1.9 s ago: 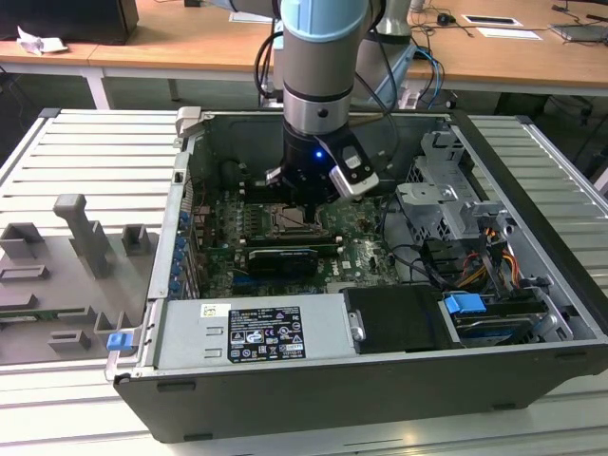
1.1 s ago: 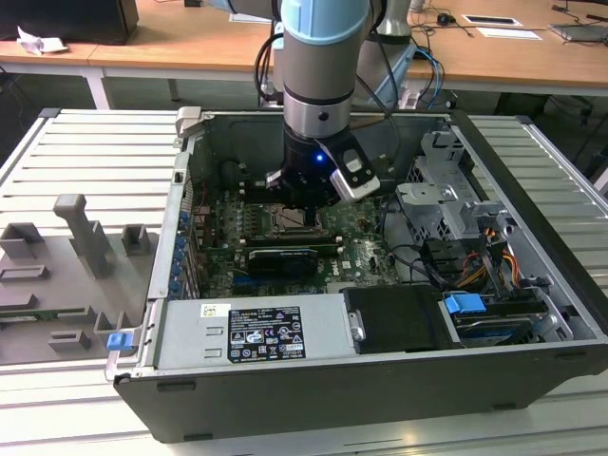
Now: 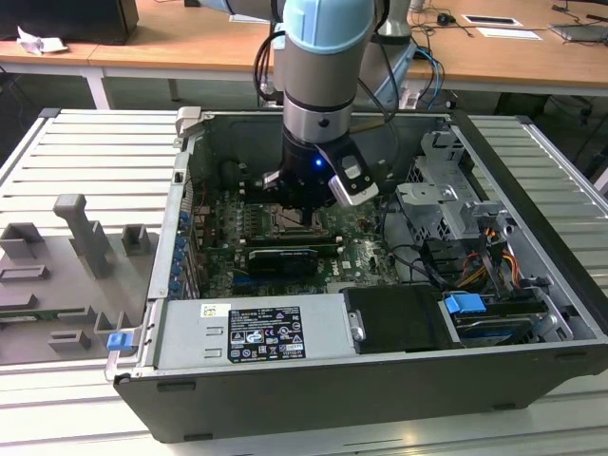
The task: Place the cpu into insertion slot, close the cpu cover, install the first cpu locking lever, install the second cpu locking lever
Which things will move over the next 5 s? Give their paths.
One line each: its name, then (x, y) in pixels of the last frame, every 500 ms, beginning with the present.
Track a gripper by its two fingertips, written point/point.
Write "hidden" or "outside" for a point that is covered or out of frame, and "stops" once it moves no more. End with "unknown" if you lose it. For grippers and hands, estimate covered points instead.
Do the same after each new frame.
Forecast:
metal CPU locking lever: (311, 226) (307, 227) (303, 228) (299, 229) (295, 231) stops
gripper: (307, 226)/(306, 226) (300, 227)/(299, 227) (290, 229)/(290, 229) (285, 234)/(285, 234) (279, 233)/(278, 233) (277, 235)/(276, 235) (275, 236)/(275, 236) stops

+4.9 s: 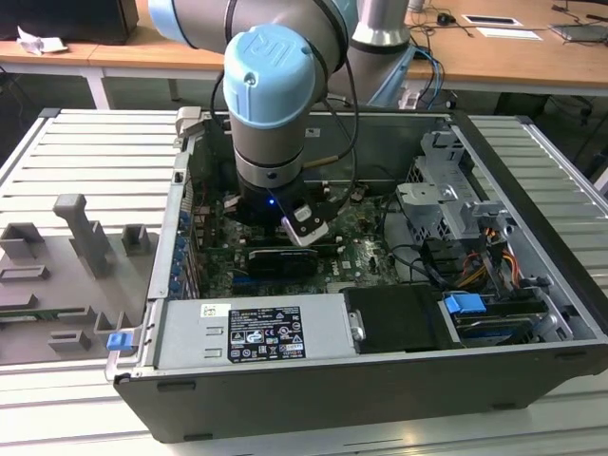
gripper: (271, 236)/(271, 236) (271, 225)/(270, 225) (273, 212)/(273, 212) (292, 216)/(291, 216) (291, 223)/(290, 223) (280, 232)/(280, 232) (275, 236)/(275, 237) (274, 241)/(273, 241) stops

